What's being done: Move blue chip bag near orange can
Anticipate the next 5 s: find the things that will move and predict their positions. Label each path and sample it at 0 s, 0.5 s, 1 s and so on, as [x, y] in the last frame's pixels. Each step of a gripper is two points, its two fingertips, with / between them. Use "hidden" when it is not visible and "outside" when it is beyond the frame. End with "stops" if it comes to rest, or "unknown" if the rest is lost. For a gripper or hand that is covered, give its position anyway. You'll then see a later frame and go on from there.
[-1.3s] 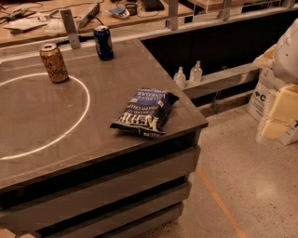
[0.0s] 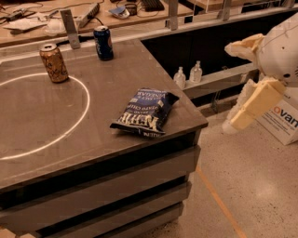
robot gripper with yellow padded fingers: [227, 48]/[226, 129] [213, 40]/[215, 125] [199, 33]/[204, 122] [185, 39]/[189, 124] [174, 51]/[177, 127] [167, 64]/[172, 136] [160, 77]/[166, 145] [151, 91]/[156, 144] [145, 110]/[148, 132] [142, 113]/[144, 122] [140, 107]/[141, 112]

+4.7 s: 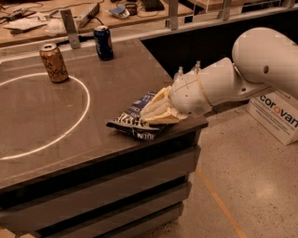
blue chip bag: [142, 116] [140, 111] [137, 97] [132, 79] [127, 61] [109, 57] [95, 56] [87, 64] [86, 77] stops
robot gripper with yellow padded fingers: [142, 114]/[142, 119] [139, 104]/[140, 108] [134, 87]/[134, 91] [126, 67]/[127, 71] [119, 47]/[119, 50] [101, 42]/[101, 45] [88, 41]/[88, 45] [78, 49]/[78, 52] [77, 45]/[72, 66] [95, 34]/[82, 82] [124, 37]/[102, 83]

